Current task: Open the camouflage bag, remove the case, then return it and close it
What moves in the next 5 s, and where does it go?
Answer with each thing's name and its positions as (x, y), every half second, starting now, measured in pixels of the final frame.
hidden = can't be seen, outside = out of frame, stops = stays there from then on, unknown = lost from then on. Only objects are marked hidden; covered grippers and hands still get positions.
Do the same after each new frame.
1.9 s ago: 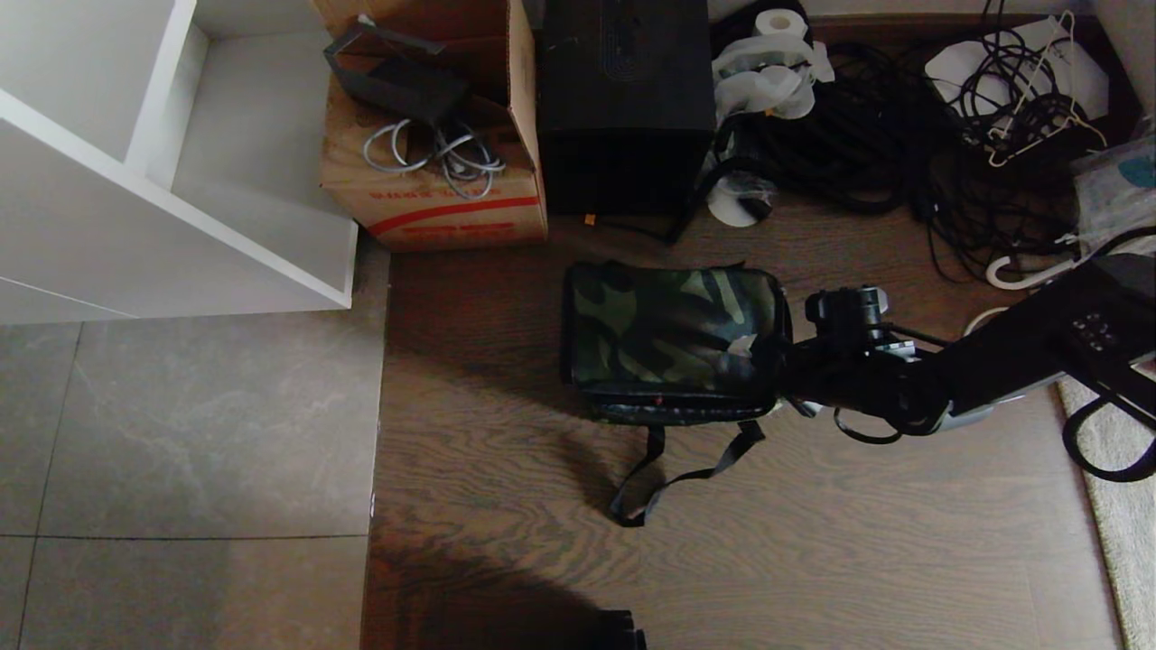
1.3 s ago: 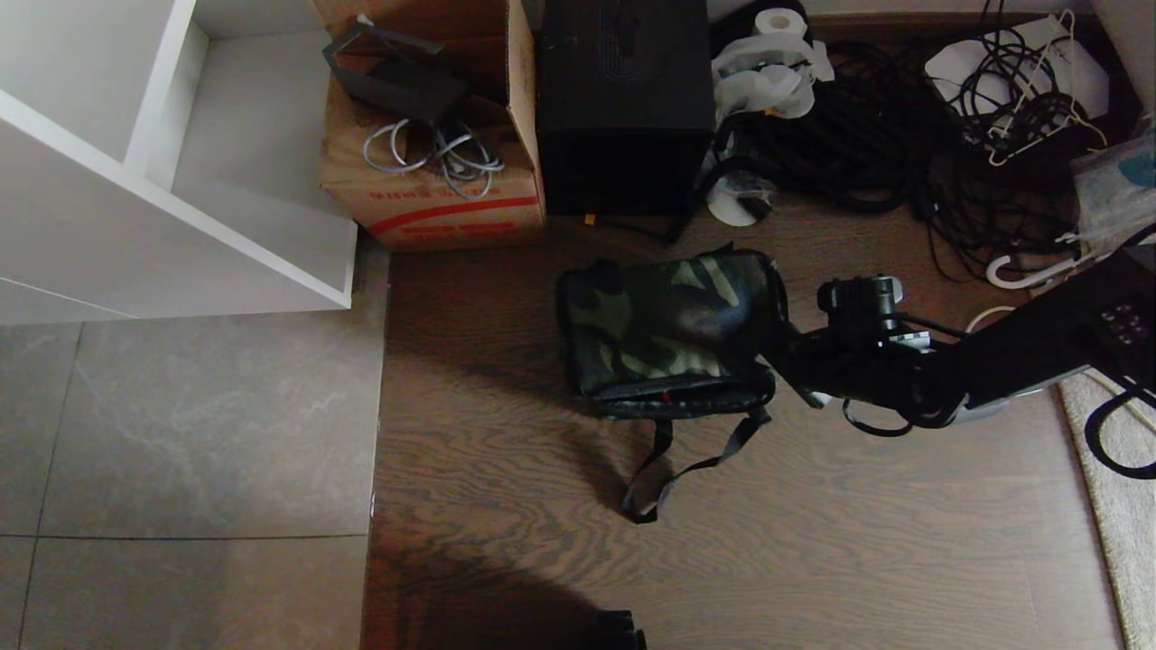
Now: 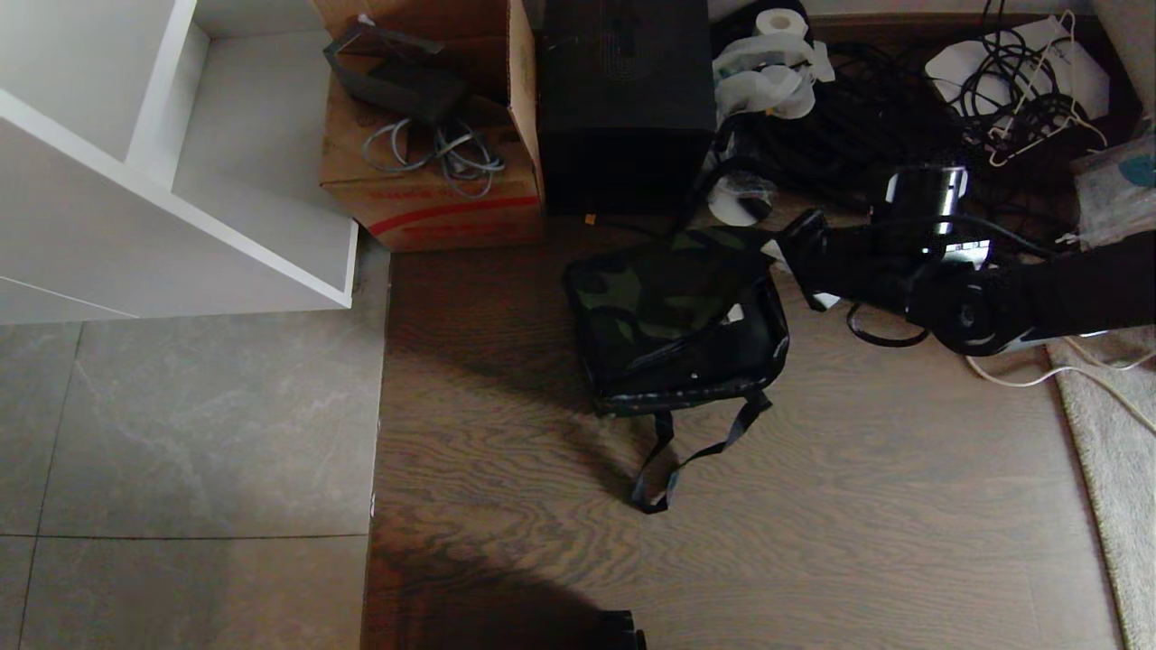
robot's right gripper: (779, 249) (778, 222) (779, 199) (780, 180) (777, 171) (776, 153) (774, 236) (788, 298) (777, 321) (764, 341) (761, 325)

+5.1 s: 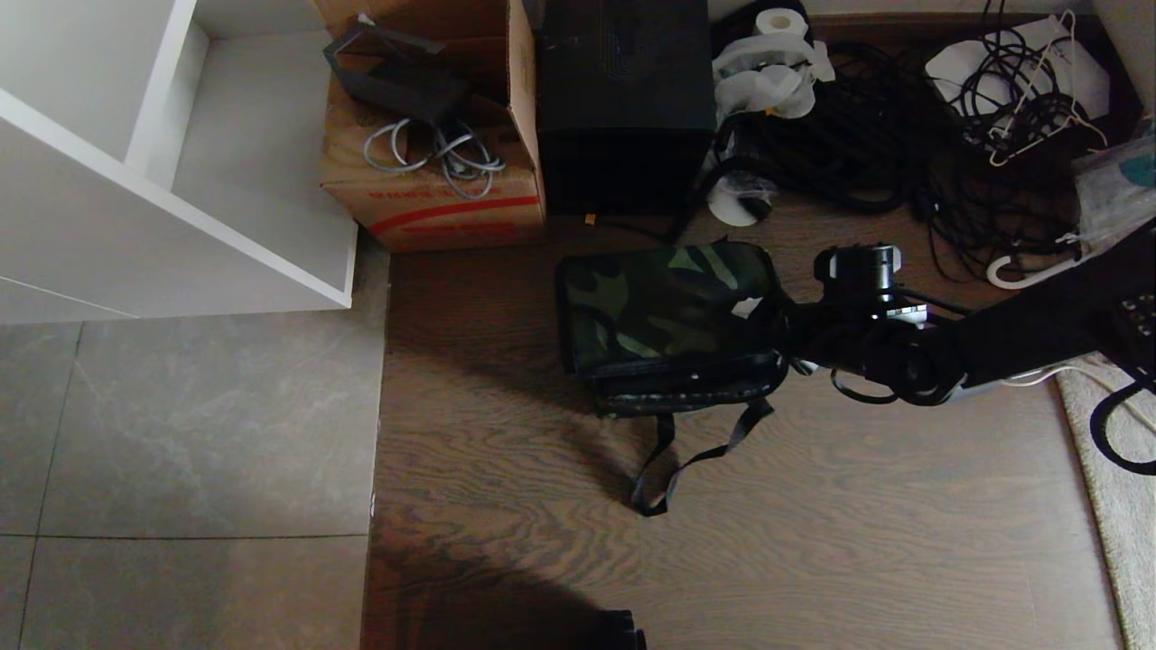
camouflage bag: (674, 330) (674, 328) (678, 324) (681, 320) (683, 315) (682, 312) (678, 304) (668, 278) stops
robot's right gripper: (760, 323) (762, 302) (768, 230) (773, 196) (772, 180) (765, 174) (738, 166) (702, 181) (721, 233) (788, 315) (791, 317)

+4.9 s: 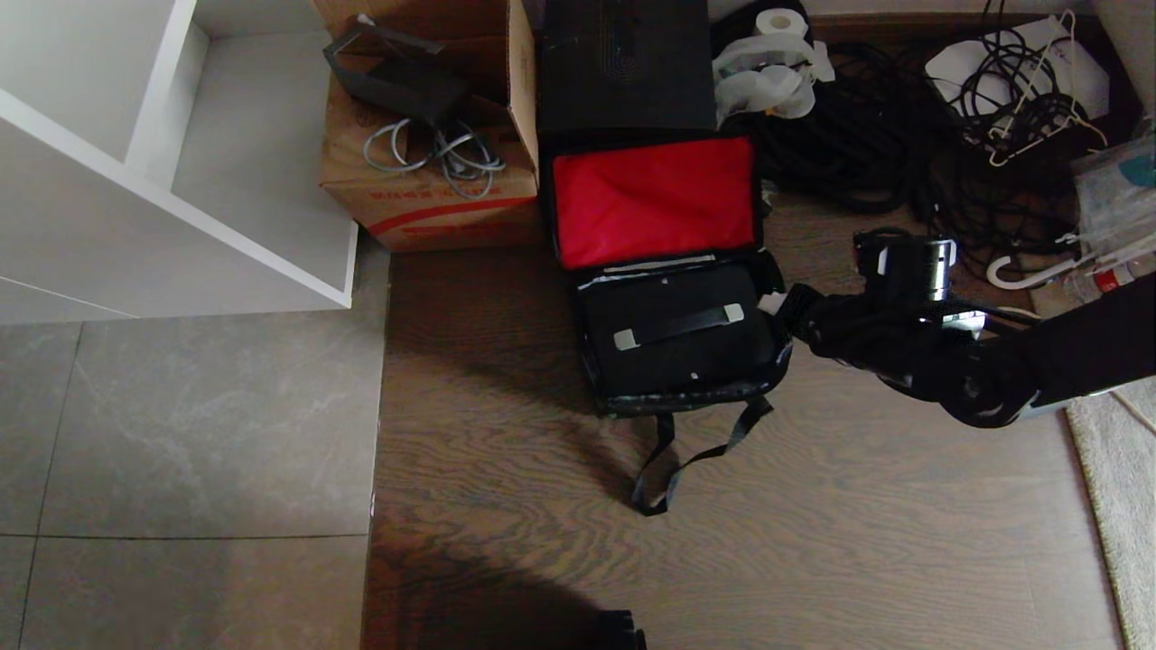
camouflage bag: (668, 278) (668, 278) (668, 278) (668, 278) (668, 278) (668, 278) (672, 283) (680, 296) (685, 314) (686, 329) (686, 329)
robot's right gripper: (788, 313) (799, 339) (802, 347) (800, 364) (798, 375) (796, 382) (796, 396) (794, 416) (794, 416) (789, 420) (853, 437)

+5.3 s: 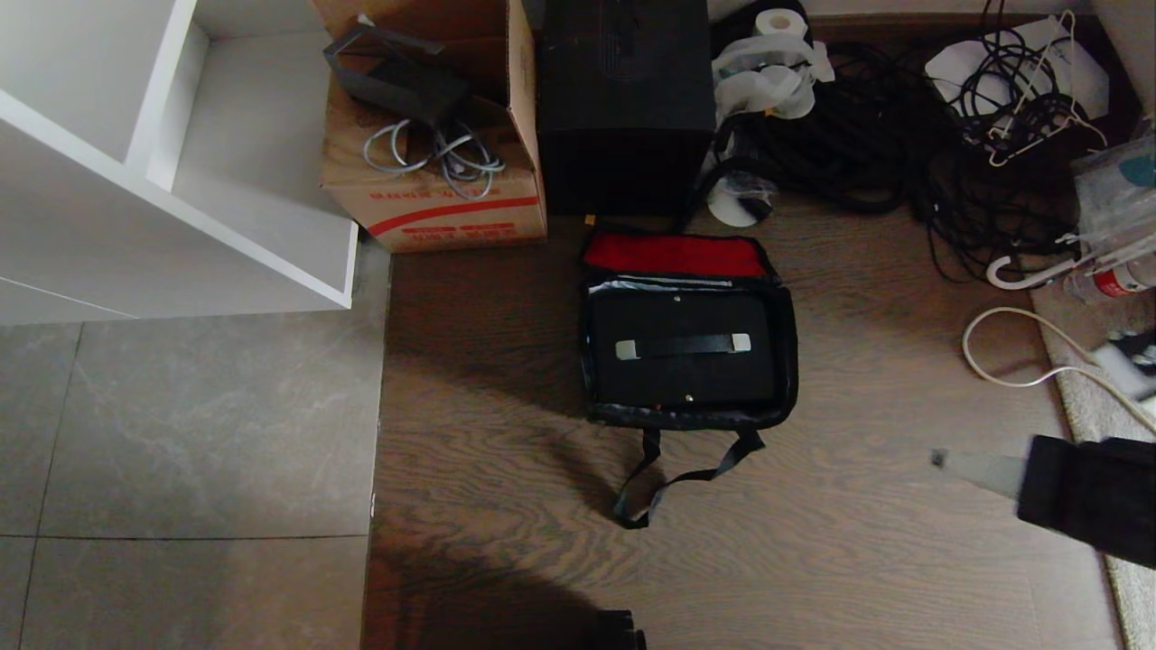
robot's right gripper: (967, 464) outside outside stops

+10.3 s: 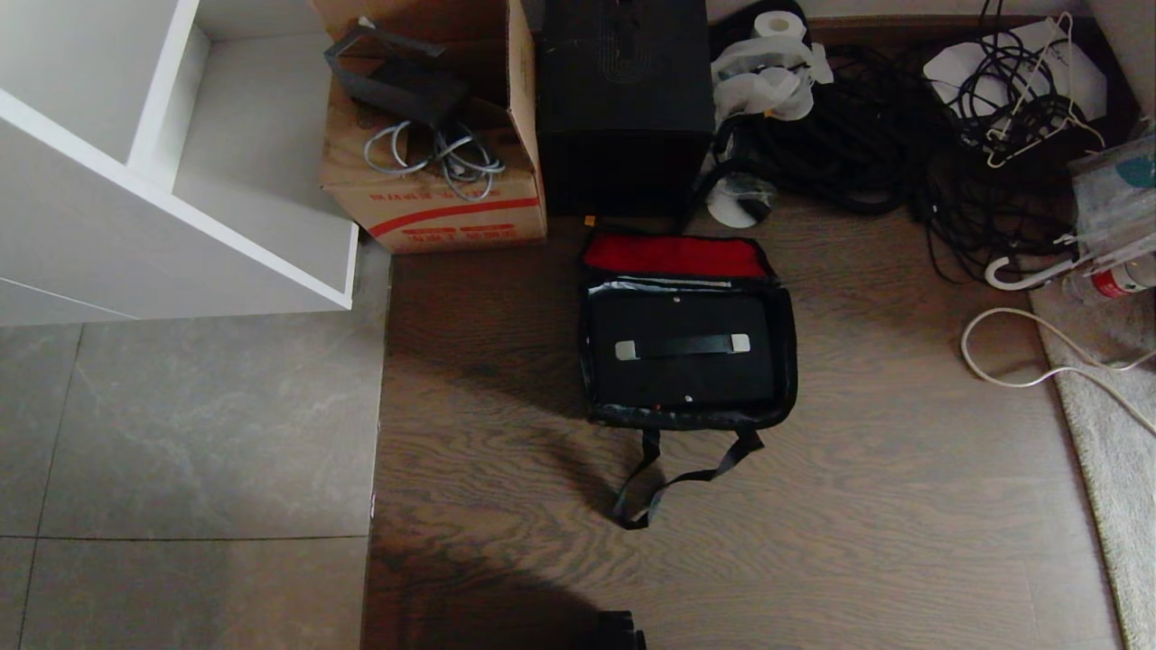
robot's right gripper: outside outside outside outside outside outside outside outside outside (1130, 457) (972, 360)

